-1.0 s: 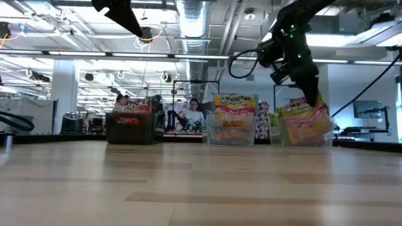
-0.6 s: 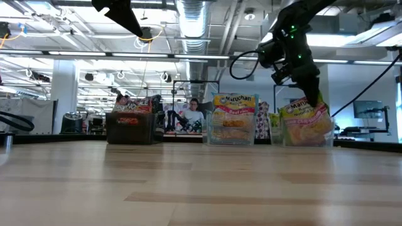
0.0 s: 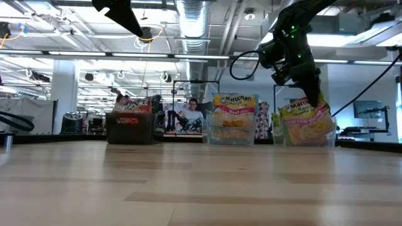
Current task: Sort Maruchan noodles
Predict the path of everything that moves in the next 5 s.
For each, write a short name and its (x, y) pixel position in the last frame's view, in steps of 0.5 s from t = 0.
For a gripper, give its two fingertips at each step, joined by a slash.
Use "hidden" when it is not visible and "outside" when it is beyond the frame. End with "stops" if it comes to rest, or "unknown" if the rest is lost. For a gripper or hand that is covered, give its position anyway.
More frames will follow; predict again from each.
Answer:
robot's left gripper: (143, 31)/(143, 34) (144, 31)/(144, 34) (144, 38)/(145, 40) (144, 39)/(144, 40) (143, 37)/(143, 39) (120, 31)/(119, 27) (109, 31)/(102, 22) (98, 50)/(88, 42) (89, 72)/(79, 66) (91, 71)/(81, 66) (93, 76)/(84, 72)
robot's right gripper: (315, 106)/(315, 106) (313, 105)/(314, 106) (312, 91)/(317, 93) (312, 106)/(317, 107) (308, 96)/(313, 98) (271, 50)/(273, 59) outside outside/(271, 11) (298, 5)/(288, 21) (324, 12)/(311, 28) (330, 25)/(316, 41)

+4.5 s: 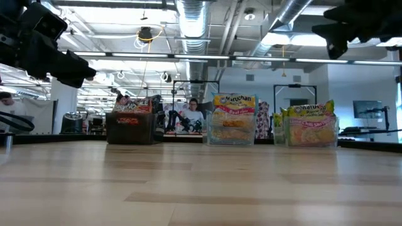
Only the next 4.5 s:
robot's left gripper: (91, 71)/(81, 66) (93, 76)/(84, 72) (97, 79)/(89, 78) stops
robot's right gripper: (324, 12)/(311, 28) (330, 25)/(316, 41) (323, 52)/(313, 66) stops

